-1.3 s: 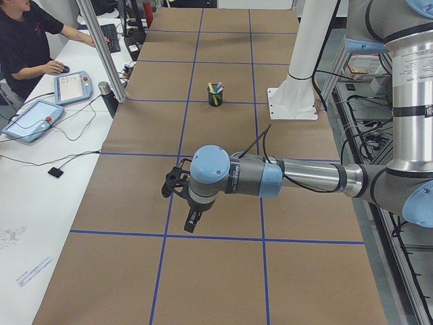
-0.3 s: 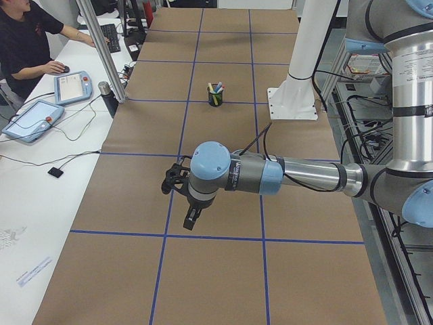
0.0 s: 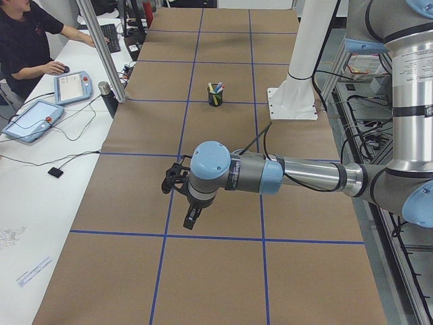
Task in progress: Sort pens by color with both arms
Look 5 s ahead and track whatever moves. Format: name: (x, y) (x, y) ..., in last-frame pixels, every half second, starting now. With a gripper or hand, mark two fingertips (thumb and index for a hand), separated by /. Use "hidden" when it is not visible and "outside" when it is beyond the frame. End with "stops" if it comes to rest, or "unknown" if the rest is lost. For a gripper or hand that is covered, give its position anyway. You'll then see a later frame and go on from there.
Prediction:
hand on the right: (94, 46)/(108, 41) (94, 46)/(108, 41) (94, 46)/(108, 41) (94, 46)/(108, 41) (94, 46)/(108, 41) (94, 46)/(108, 41) (94, 46)/(108, 41) (94, 45)/(108, 40) (93, 41)/(107, 35) (92, 37)/(107, 31) (92, 35)/(106, 29)
robot's right gripper: (206, 8)/(206, 3) (201, 19)/(198, 14) (203, 36)/(197, 32) (215, 52)/(206, 48) (224, 67)/(214, 62) (221, 77)/(212, 72) (221, 79)/(214, 74) (221, 81)/(216, 76) (223, 85)/(218, 80) stops

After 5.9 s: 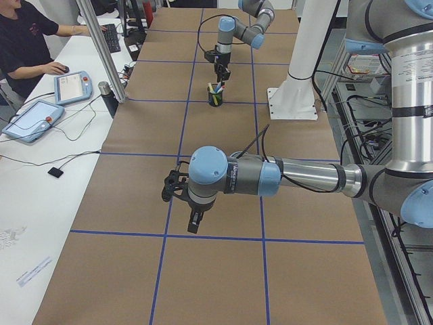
blue pen: (215, 92) (215, 92) (215, 92) (215, 91) (214, 85) (213, 79) (209, 70) (198, 73) (187, 78) (179, 81) hidden
robot's left gripper: (194, 226)/(202, 201) (194, 226)/(202, 201) (194, 226)/(202, 201) (194, 226)/(202, 201) (194, 226)/(202, 201) (193, 225)/(201, 200) (192, 224)/(201, 199) (192, 216)/(199, 191) (185, 193)/(190, 168) (180, 143)/(181, 121) (183, 114)/(182, 95)
robot's right gripper: (222, 86)/(218, 83) (221, 86)/(219, 84) (220, 86)/(219, 84) (220, 86)/(219, 84) (218, 83)/(217, 81) (219, 72)/(218, 71) (216, 61)/(215, 60) (205, 61)/(204, 60) (192, 70)/(192, 68) (186, 78)/(186, 76) (189, 83)/(189, 82)

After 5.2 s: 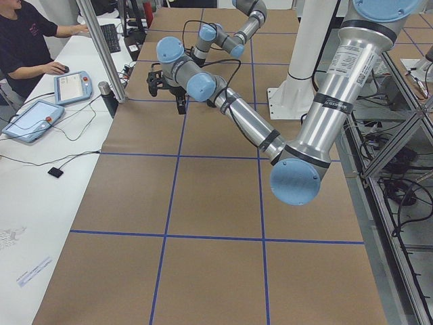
hand on the right: (87, 32)/(97, 29) (73, 39)/(79, 39) (58, 46)/(62, 49) (32, 37)/(31, 38) (17, 16)/(12, 11) (21, 8)/(16, 2) (21, 8)/(17, 2) (24, 9)/(19, 4) (29, 12)/(23, 7) (33, 15)/(26, 11) (34, 16)/(28, 15)
robot's left gripper: (185, 109)/(183, 90) (187, 102)/(185, 84) (193, 98)/(191, 82) (203, 92)/(202, 77) (208, 90)/(209, 76) (212, 91)/(215, 78) (218, 92)/(221, 80) (219, 92)/(223, 82) (219, 92)/(222, 84) (220, 92)/(221, 87) (220, 92)/(221, 89)
robot's right gripper: (190, 84)/(190, 83) (192, 85)/(192, 83) (188, 77)/(189, 70) (183, 58)/(183, 50) (180, 45)/(181, 38) (179, 41)/(180, 35) stops

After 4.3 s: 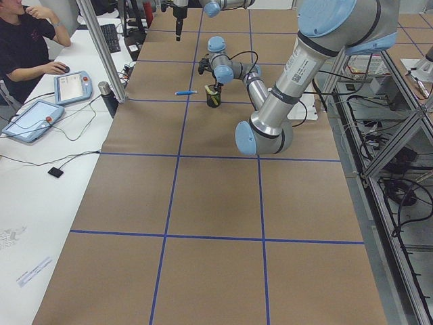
white marker with red cap: (215, 95) (215, 95) (215, 95) (216, 91) (217, 88) (211, 82) (202, 78) (183, 80) (172, 83) (170, 85) (173, 88)
hand on the right: (32, 14)/(26, 9) (33, 15)/(27, 14) (39, 21)/(35, 22) (60, 37)/(61, 40) (80, 54)/(87, 59) stops
robot's left gripper: (220, 92)/(222, 86) (220, 92)/(221, 88) (220, 91)/(221, 89) (221, 89)/(222, 86) (225, 82)/(226, 80) (221, 75)/(222, 72) (203, 73)/(203, 71) (186, 74)/(186, 72) (176, 79)/(176, 76) (177, 83)/(177, 80) (183, 84)/(183, 82)

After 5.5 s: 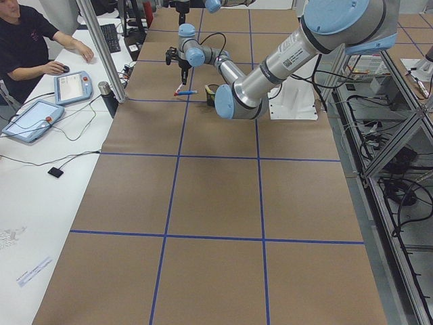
white marker with red cap: (179, 89) (182, 92) (185, 95) (187, 97) (187, 97) (187, 97) (187, 97) hidden hidden hidden hidden
hand on the right: (83, 56)/(89, 62) (82, 56)/(88, 61) (82, 55)/(88, 61) (82, 55)/(88, 60) (83, 56)/(88, 61) (86, 57)/(92, 61) (90, 58)/(96, 62) (92, 56)/(101, 58) (94, 54)/(106, 54) (96, 52)/(110, 51) (96, 52)/(110, 51)
robot's left gripper: (185, 85)/(186, 82) (185, 84)/(186, 77) (178, 92)/(180, 86) (175, 105)/(178, 98) (171, 112)/(175, 105) (164, 120)/(169, 112) (162, 122)/(167, 115) (162, 124)/(167, 117) (162, 125)/(167, 118) (162, 127)/(167, 119) (162, 129)/(167, 122)
robot's right gripper: (181, 36)/(182, 30) (181, 37)/(182, 31) (180, 45)/(183, 39) (182, 57)/(188, 51) (187, 69)/(197, 64) (192, 79)/(204, 74) (202, 87)/(214, 80) (205, 91)/(217, 84) (206, 92)/(216, 87) (207, 93)/(217, 88) (210, 94)/(219, 90)

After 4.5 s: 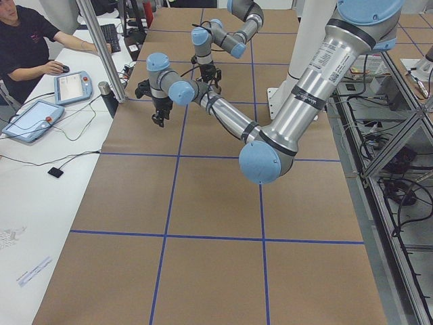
green pen: hidden hidden hidden hidden hidden hidden hidden (222, 87) (217, 85) (209, 81) (200, 78)
robot's left gripper: (162, 126)/(167, 119) (161, 129)/(167, 122) (162, 129)/(167, 122) (162, 129)/(167, 122) (162, 130)/(167, 123) (162, 130)/(167, 123) (162, 131)/(168, 123) (162, 131)/(168, 124) (162, 132)/(168, 125) (162, 134)/(168, 127) (163, 137)/(169, 130)
robot's right gripper: (207, 93)/(216, 88) (210, 94)/(219, 89) (212, 94)/(219, 90) (214, 94)/(220, 91) (215, 94)/(220, 91) (216, 93)/(219, 92) (217, 92)/(219, 91) (220, 87)/(223, 86) (224, 80)/(227, 79) (218, 78)/(221, 77) (204, 74)/(206, 73)

